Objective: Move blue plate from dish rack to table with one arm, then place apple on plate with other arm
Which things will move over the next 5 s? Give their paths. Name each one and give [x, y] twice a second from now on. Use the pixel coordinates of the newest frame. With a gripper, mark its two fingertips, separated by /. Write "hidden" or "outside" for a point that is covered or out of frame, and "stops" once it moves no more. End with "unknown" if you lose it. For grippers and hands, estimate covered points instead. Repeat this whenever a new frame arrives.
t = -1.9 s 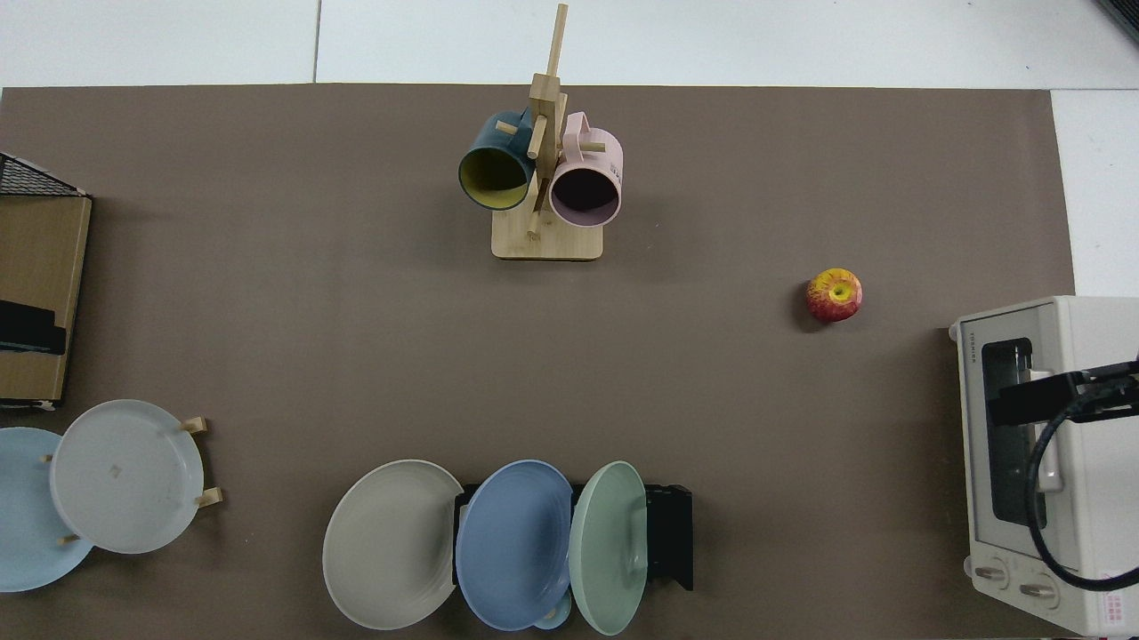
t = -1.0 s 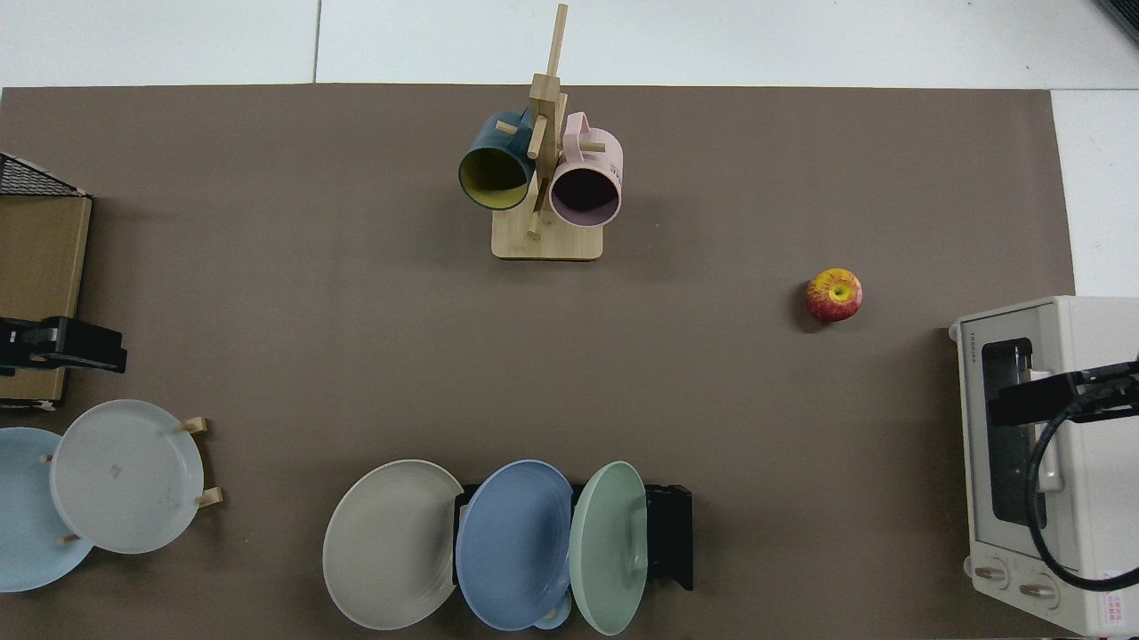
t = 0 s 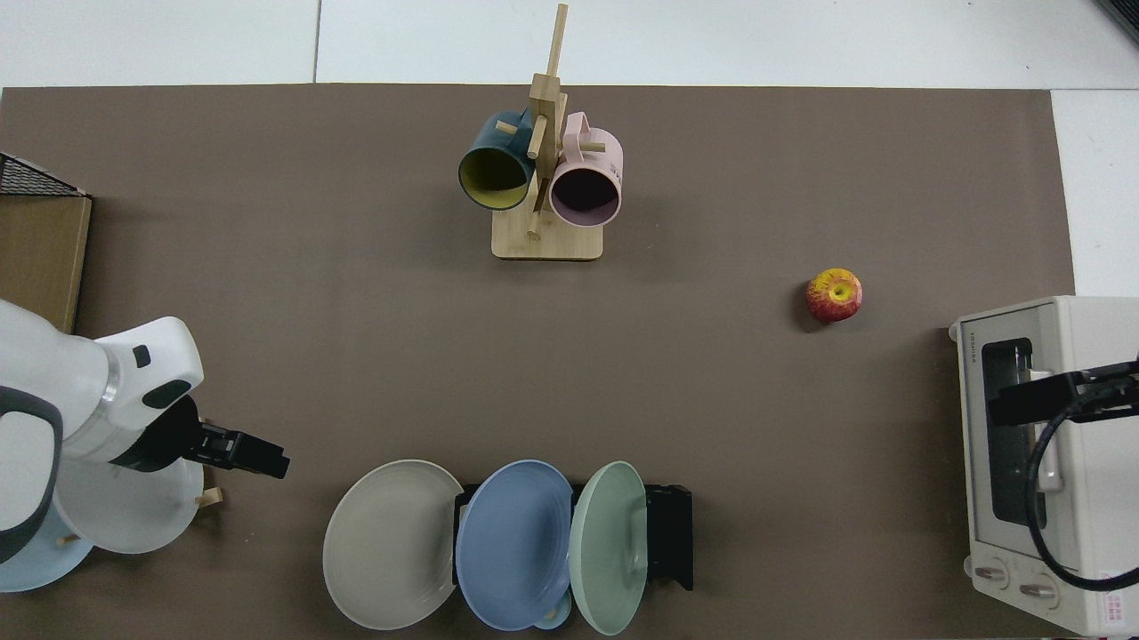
blue plate: [516, 544] [516, 544] [516, 544] [516, 544] [516, 544] [516, 544] [515, 545] [497, 549] [452, 512] [432, 429] [489, 351]
robot's left gripper: [282, 469]/[215, 457] [314, 500]/[250, 486] [336, 503]/[273, 489] [394, 507]/[322, 494] [479, 522]/[407, 512] [502, 549]/[447, 538] [477, 547]/[469, 545] [460, 557]/[451, 555] [413, 523]/[403, 522] [355, 439]/[346, 439] [433, 355]/[426, 355]

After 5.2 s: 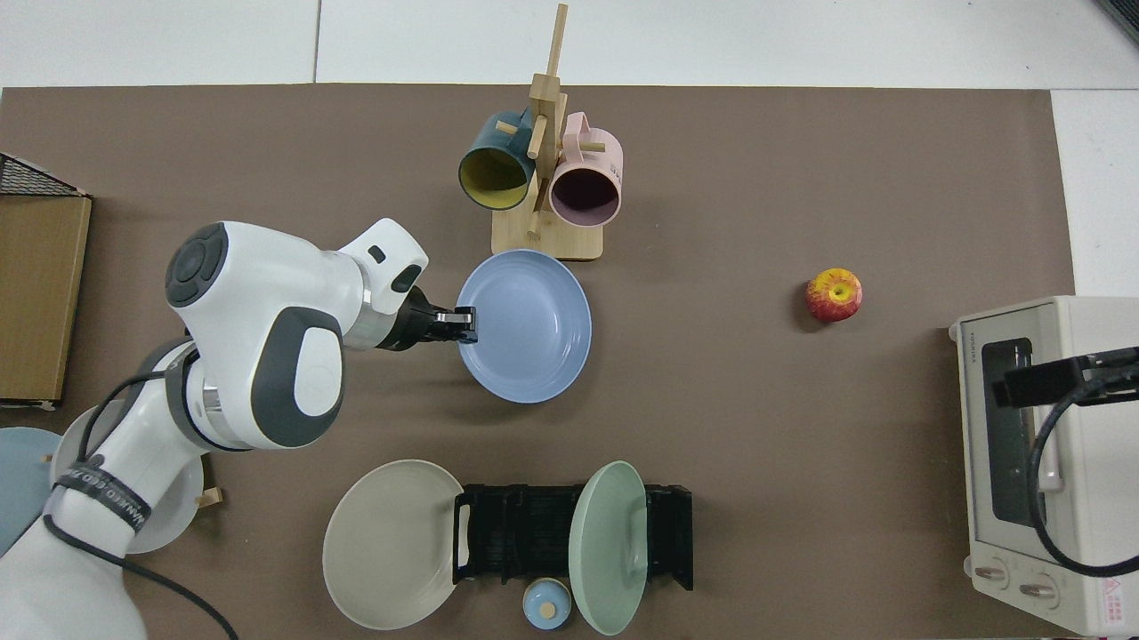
blue plate: [523, 325] [571, 317] [595, 333] [602, 340] stops
red and yellow apple: [833, 295] [833, 295] [833, 295] [833, 295] [833, 295] [834, 294] [824, 292] [765, 307] [653, 345] hidden hidden
robot's left gripper: [475, 335]/[468, 336] [527, 329]/[520, 331] [558, 344]/[528, 353] [499, 348]/[442, 357] [396, 318]/[323, 314] [258, 298]/[158, 303] [219, 303]/[114, 314] [166, 312]/[61, 320] [110, 325]/[7, 329] [142, 338]/[41, 337] [147, 375]/[50, 369]
robot's right gripper: [1107, 388]/[1006, 399] [1084, 347]/[992, 353] [960, 304]/[890, 318] [873, 277]/[813, 295] [859, 282]/[803, 304] [856, 284]/[804, 306] [857, 276]/[814, 294] [806, 294]/[754, 308] [676, 345]/[622, 352] [625, 355]/[575, 359] [628, 357]/[580, 362]

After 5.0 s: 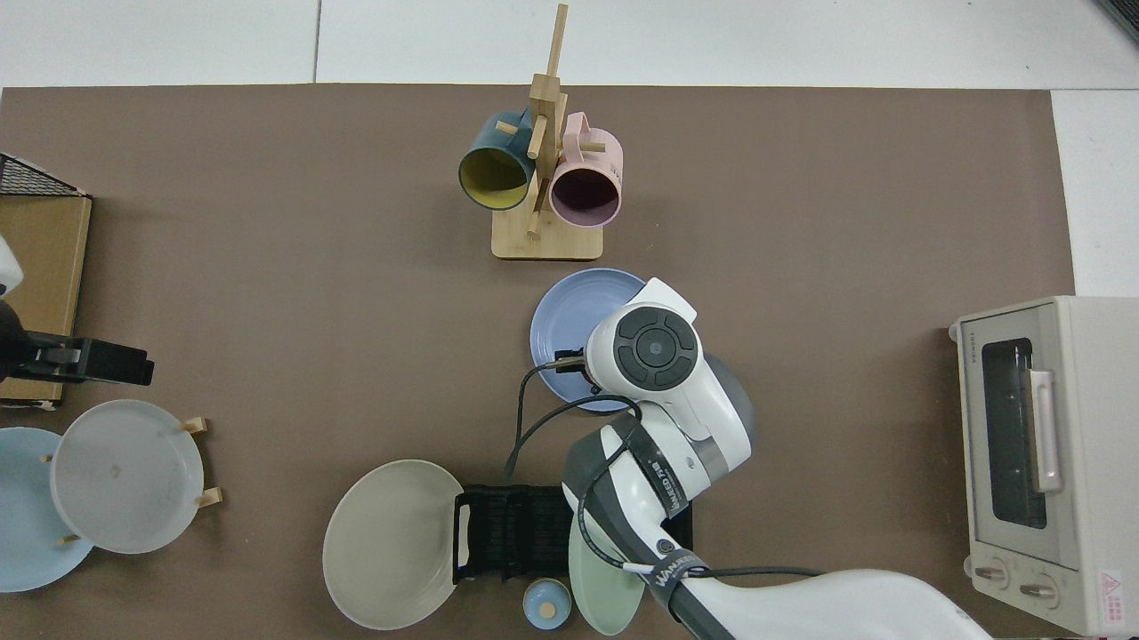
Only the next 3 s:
robot's left gripper: [145, 375]/[48, 369] [152, 377]/[56, 370] [138, 361]/[40, 349] [139, 354]/[42, 341] stops
robot's right gripper: [629, 358]/[580, 362] [634, 353]/[572, 358] [671, 312]/[605, 312] [839, 274]/[763, 282] [955, 291]/[875, 298] [984, 300]/[901, 306] [1029, 294]/[940, 301]

